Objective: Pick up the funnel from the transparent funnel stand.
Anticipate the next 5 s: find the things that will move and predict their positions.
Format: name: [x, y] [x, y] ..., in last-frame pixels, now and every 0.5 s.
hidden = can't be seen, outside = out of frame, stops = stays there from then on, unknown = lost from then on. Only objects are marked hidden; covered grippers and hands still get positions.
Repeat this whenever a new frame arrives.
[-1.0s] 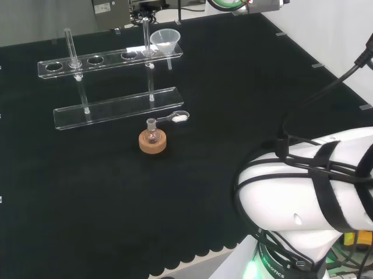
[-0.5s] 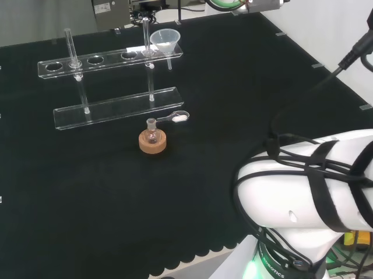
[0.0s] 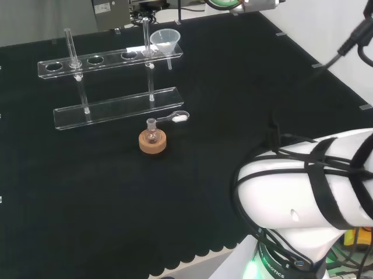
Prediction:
robot's hand: outside outside outside outside outside outside outside [138, 6] [136, 13] [135, 15] [137, 16]

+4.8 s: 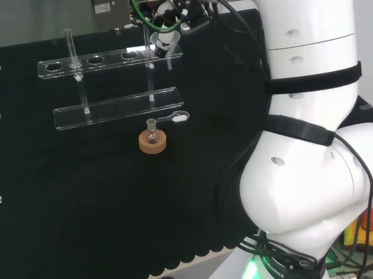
translucent plastic funnel: [166, 44] [166, 44] [166, 44] [167, 46] [169, 45] [171, 37] [169, 42] [167, 46] [167, 46] [167, 46] [168, 42]
robot's hand: [136, 16] [138, 18] [139, 20] [145, 21] [143, 21] [144, 12] [146, 14] [147, 13] [140, 17] [148, 23] [149, 21]

